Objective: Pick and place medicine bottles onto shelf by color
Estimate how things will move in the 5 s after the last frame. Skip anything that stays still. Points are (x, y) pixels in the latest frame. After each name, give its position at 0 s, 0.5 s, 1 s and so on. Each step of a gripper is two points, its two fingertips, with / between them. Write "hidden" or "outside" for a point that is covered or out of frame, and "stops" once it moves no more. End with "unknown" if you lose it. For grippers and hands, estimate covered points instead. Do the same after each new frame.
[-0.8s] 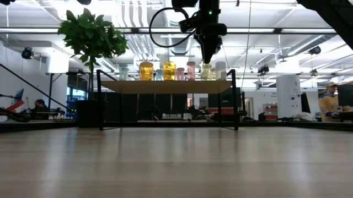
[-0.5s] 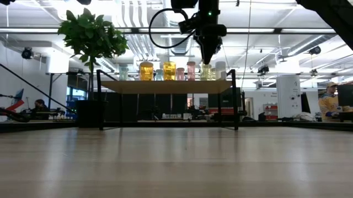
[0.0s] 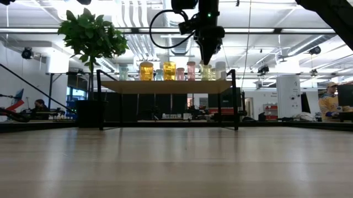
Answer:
robot's left gripper: outside outside outside outside outside outside outside outside outside outside (93, 7)/(89, 1)
robot's right gripper: (207, 64)/(205, 63) (207, 64)/(205, 62) (207, 62)/(205, 60) (208, 53)/(207, 52) (204, 53)/(204, 53) (207, 69)/(207, 69) (206, 70)/(206, 70) (205, 71)/(205, 71) (205, 38)/(205, 38) (223, 33)/(223, 33) (244, 34)/(244, 34)

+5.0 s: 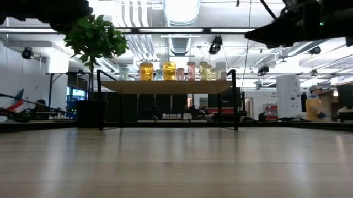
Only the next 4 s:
robot's left gripper: (93, 7)/(89, 1) (82, 26)/(82, 25) (82, 28)/(81, 28) (83, 33)/(82, 33) (83, 36)/(83, 36) stops
robot's right gripper: (244, 34)/(244, 34) (264, 33)/(264, 33) (264, 36)/(264, 36) (268, 53)/(268, 53) (272, 60)/(272, 60) (270, 63)/(270, 63) stops

